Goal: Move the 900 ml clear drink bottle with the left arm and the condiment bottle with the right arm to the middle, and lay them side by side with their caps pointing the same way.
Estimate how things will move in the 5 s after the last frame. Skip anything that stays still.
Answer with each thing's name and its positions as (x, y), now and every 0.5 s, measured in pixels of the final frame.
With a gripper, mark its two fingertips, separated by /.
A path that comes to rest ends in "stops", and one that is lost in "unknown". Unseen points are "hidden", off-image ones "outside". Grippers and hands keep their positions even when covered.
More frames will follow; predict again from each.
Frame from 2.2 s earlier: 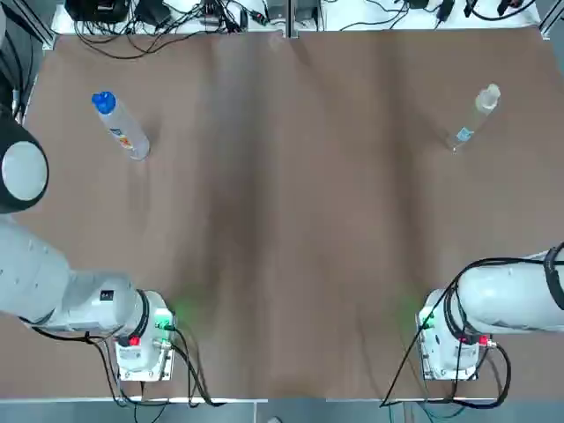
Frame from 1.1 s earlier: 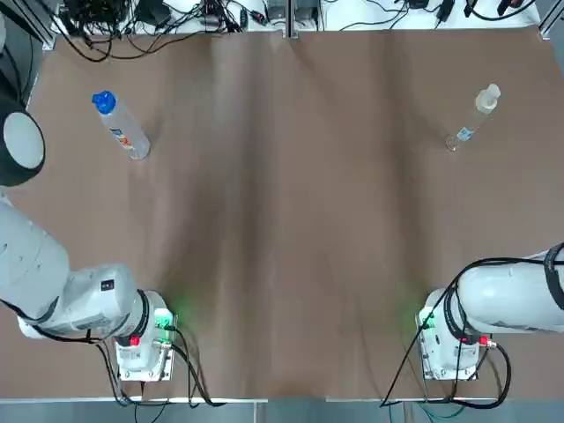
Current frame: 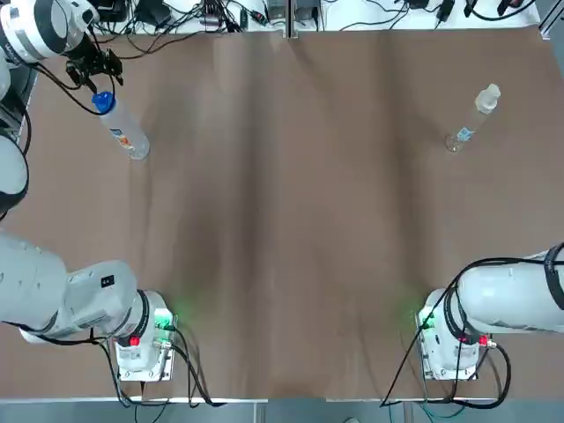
clear drink bottle with blue cap: (123, 127) (123, 127) (123, 127) (123, 127) (123, 127) (123, 127) (131, 121) (156, 108) (198, 98) (213, 90) (220, 87)
left gripper: (95, 92)/(122, 84) (93, 97)/(119, 90) (93, 103)/(118, 96) (96, 103)/(118, 97) (97, 102)/(118, 98) (98, 102)/(119, 99) (106, 98)/(127, 93) (132, 86)/(151, 77) (177, 78)/(193, 62) (192, 73)/(205, 53) (199, 71)/(210, 51)

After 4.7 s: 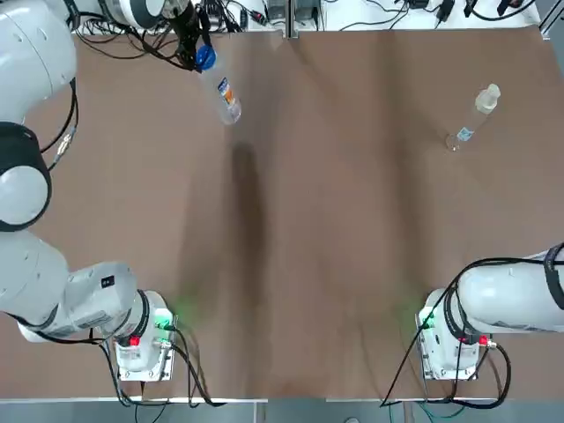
clear drink bottle with blue cap: (219, 86) (221, 87) (227, 92) (236, 99) (239, 99) (241, 100) (244, 97) (247, 93) stops
condiment bottle with white cap: (473, 119) (473, 119) (473, 119) (473, 119) (473, 119) (473, 119) (473, 119) (473, 119) (464, 115) (430, 100) (389, 92)
left gripper: (198, 71)/(210, 50) (200, 72)/(210, 51) (208, 77)/(216, 55) (219, 84)/(226, 62) (224, 84)/(230, 62) (228, 84)/(234, 62) (233, 82)/(239, 60) (238, 80)/(243, 58) (241, 79)/(246, 57) (241, 79)/(246, 58) (234, 75)/(241, 52)
right gripper: (467, 16)/(500, 14) (474, 15)/(507, 14) (489, 22)/(522, 22) (501, 41)/(533, 42) (492, 61)/(521, 62) (482, 81)/(509, 81) (483, 89)/(505, 86) (483, 96)/(501, 91) (475, 97)/(490, 91) (436, 78)/(450, 79) (393, 65)/(404, 72)

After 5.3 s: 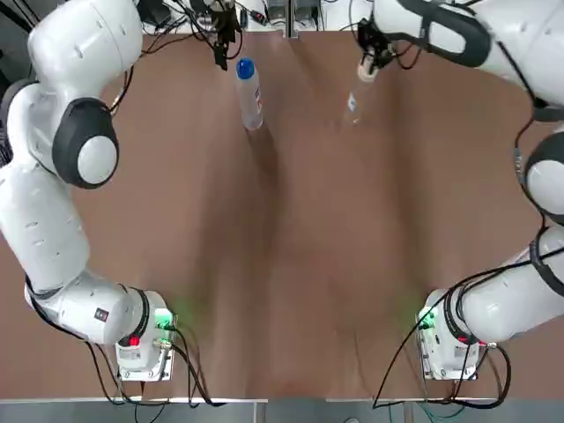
condiment bottle with white cap: (360, 93) (330, 98) (323, 109) (319, 113) stops
left gripper: (225, 70)/(233, 42) (207, 55)/(230, 35) (197, 41)/(227, 35) (211, 43)/(238, 48) (223, 50)/(248, 59) (231, 57)/(254, 68) (235, 62)/(255, 72) (236, 66)/(254, 75) (235, 64)/(253, 70) (232, 62)/(250, 61) (231, 66)/(246, 60)
right gripper: (362, 62)/(371, 72) (330, 66)/(336, 79) (322, 78)/(326, 92) (319, 81)/(322, 95) (317, 82)/(322, 99) (314, 71)/(325, 93) (310, 68)/(331, 84) (306, 76)/(336, 78) (306, 87)/(331, 78) (310, 93)/(327, 78) (314, 96)/(324, 80)

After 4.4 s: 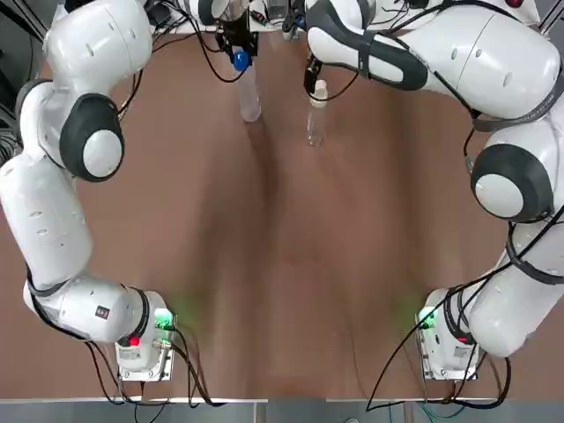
condiment bottle with white cap: (317, 114) (317, 114) (317, 114) (317, 114) (317, 114) (317, 114) (317, 113) (318, 100) (315, 92) (311, 93) (309, 96)
left gripper: (232, 61)/(251, 62) (231, 65)/(247, 60) (231, 70)/(243, 59) (230, 75)/(239, 57) (226, 68)/(237, 48) (223, 62)/(236, 38) (211, 53)/(233, 34) outside outside outside outside
right gripper: (309, 93)/(328, 78) (313, 95)/(325, 80) (318, 98)/(321, 82) (322, 101)/(318, 84) (320, 100)/(318, 84) (319, 99)/(319, 84) (317, 94)/(321, 82) (317, 79)/(325, 69) (314, 71)/(323, 61) (309, 74)/(319, 63) (305, 78)/(316, 66)

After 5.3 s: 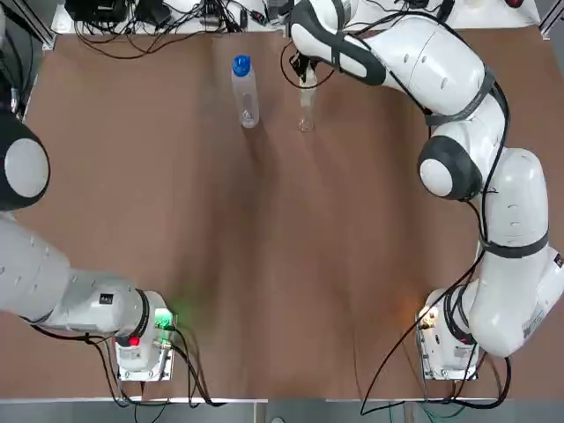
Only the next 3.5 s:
right gripper: (303, 80)/(314, 67) (307, 71)/(324, 57) (311, 61)/(334, 47) (362, 11)/(392, 7) outside (453, 26)/(486, 23) (453, 22)/(486, 19) (454, 20)/(487, 18)

